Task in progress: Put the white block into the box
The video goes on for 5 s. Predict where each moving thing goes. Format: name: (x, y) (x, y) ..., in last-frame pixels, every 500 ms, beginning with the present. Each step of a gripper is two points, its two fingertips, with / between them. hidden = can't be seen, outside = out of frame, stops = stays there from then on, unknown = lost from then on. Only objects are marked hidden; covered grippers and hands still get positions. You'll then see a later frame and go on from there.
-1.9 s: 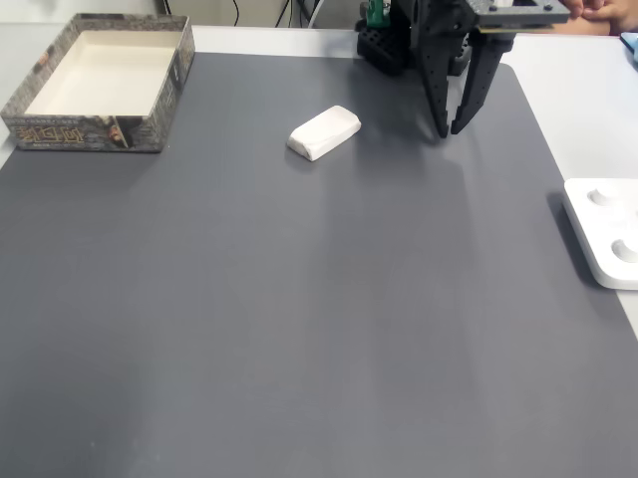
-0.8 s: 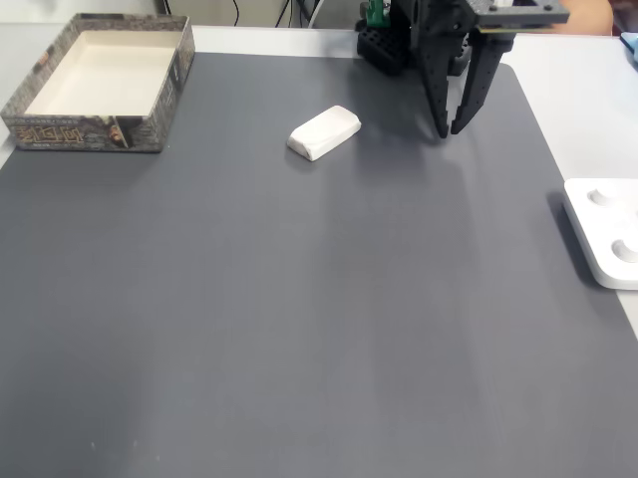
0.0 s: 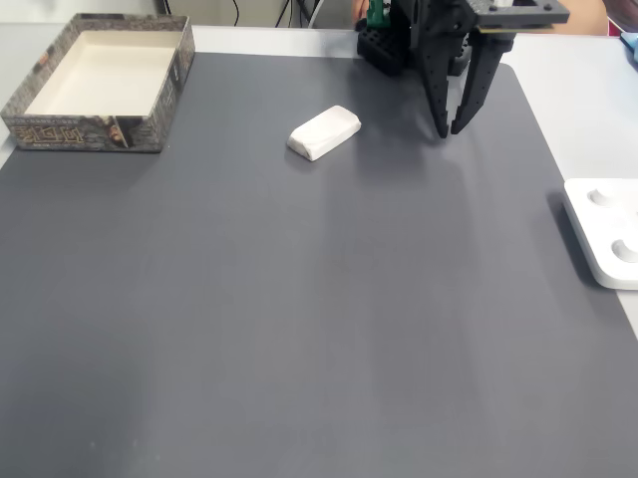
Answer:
black robot gripper: (444, 137)/(454, 133) (442, 137)/(452, 133) (425, 131)/(435, 127) (374, 104)/(384, 102) (347, 93)/(357, 92) (332, 105)/(341, 105) (328, 106)/(334, 107) (330, 99)/(337, 101) (325, 95)/(358, 114) (317, 103)/(357, 124) (310, 109)/(353, 129)

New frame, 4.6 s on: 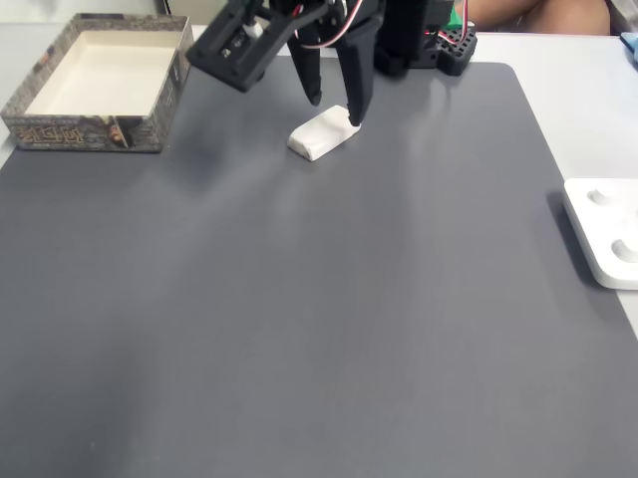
white block: (324, 132) (324, 132) (324, 132) (324, 132) (324, 132) (323, 132) (320, 129) (326, 114) (291, 50) (236, 13) (138, 8)
black robot gripper: (315, 105)/(355, 125) (309, 110)/(352, 130) (303, 115)/(349, 135) (302, 120)/(350, 141) (304, 125)/(352, 147) (302, 125)/(348, 148) (303, 120)/(337, 141) (309, 105)/(344, 126) (275, 36)/(308, 61) (226, 2)/(255, 25) (129, 4)/(154, 19)

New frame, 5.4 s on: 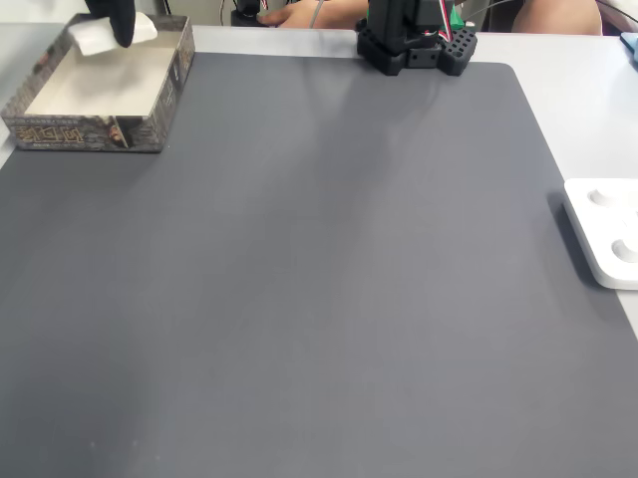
white block: (112, 34) (106, 31) (99, 45) (98, 78) (99, 92) (104, 95) stops
black robot gripper: (101, 22)/(125, 47) (90, 20)/(130, 38) (80, 36)/(125, 49) (79, 73)/(123, 82) (80, 88)/(126, 95) (82, 90)/(138, 92) (56, 45)/(134, 53) outside outside (419, 90)/(454, 93) (451, 107)/(470, 105)

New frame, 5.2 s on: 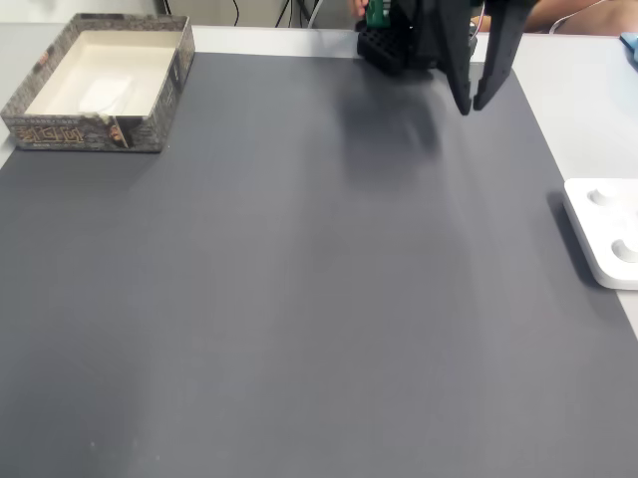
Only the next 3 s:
black robot gripper: (465, 114)/(477, 110) (456, 123)/(468, 119) (448, 132)/(459, 128) (442, 137)/(453, 133) stops

